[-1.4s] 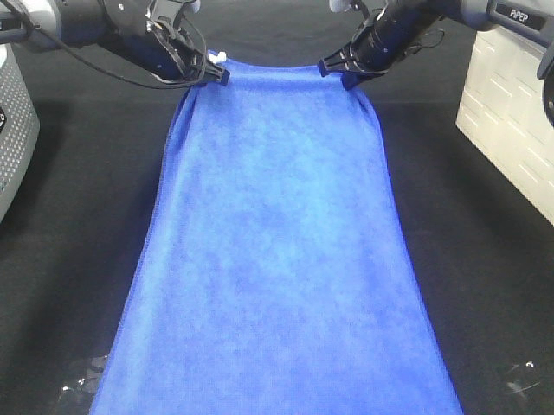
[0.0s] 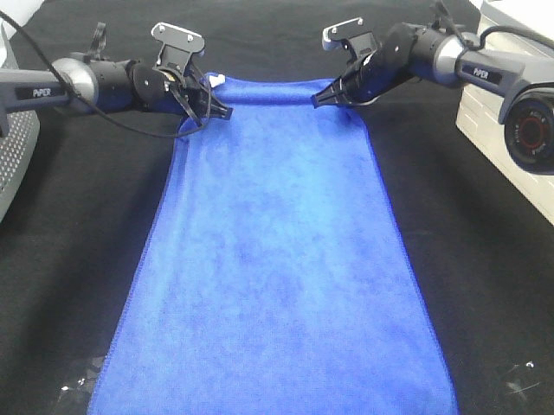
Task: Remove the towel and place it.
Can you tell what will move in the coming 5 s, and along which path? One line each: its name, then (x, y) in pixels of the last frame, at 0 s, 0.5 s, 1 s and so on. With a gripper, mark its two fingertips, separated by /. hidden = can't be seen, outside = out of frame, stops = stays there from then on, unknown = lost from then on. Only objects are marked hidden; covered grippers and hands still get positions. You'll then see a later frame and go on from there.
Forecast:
left gripper: (230, 116)/(225, 111) (227, 113)/(222, 104) (226, 112)/(220, 101) (226, 115)/(220, 103) (227, 118)/(220, 105) (227, 118)/(220, 104) (226, 113)/(219, 100) (206, 113)/(198, 99) (204, 120)/(197, 106) (188, 102)/(185, 87) (170, 80)/(172, 63)
right gripper: (315, 104)/(332, 104) (325, 103)/(339, 110) (331, 103)/(344, 113) (332, 106)/(345, 115) (334, 110)/(346, 118) (356, 101)/(368, 106) (354, 54)/(365, 68) (345, 72)/(358, 79) (343, 77)/(357, 81) (343, 60)/(367, 64) (344, 40)/(380, 44)

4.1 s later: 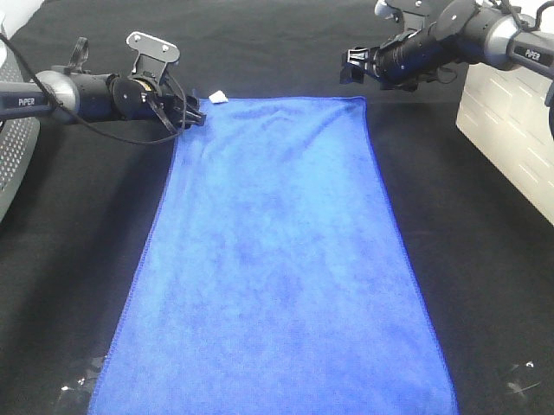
left gripper: (203, 121)/(197, 107) (185, 99)/(183, 83) (167, 77)/(170, 60) (106, 63)/(131, 51) (17, 53)/(77, 53) outside outside outside outside outside outside
right gripper: (343, 78)/(357, 81) (344, 57)/(369, 61) (344, 37)/(381, 42) outside outside outside outside outside outside outside outside

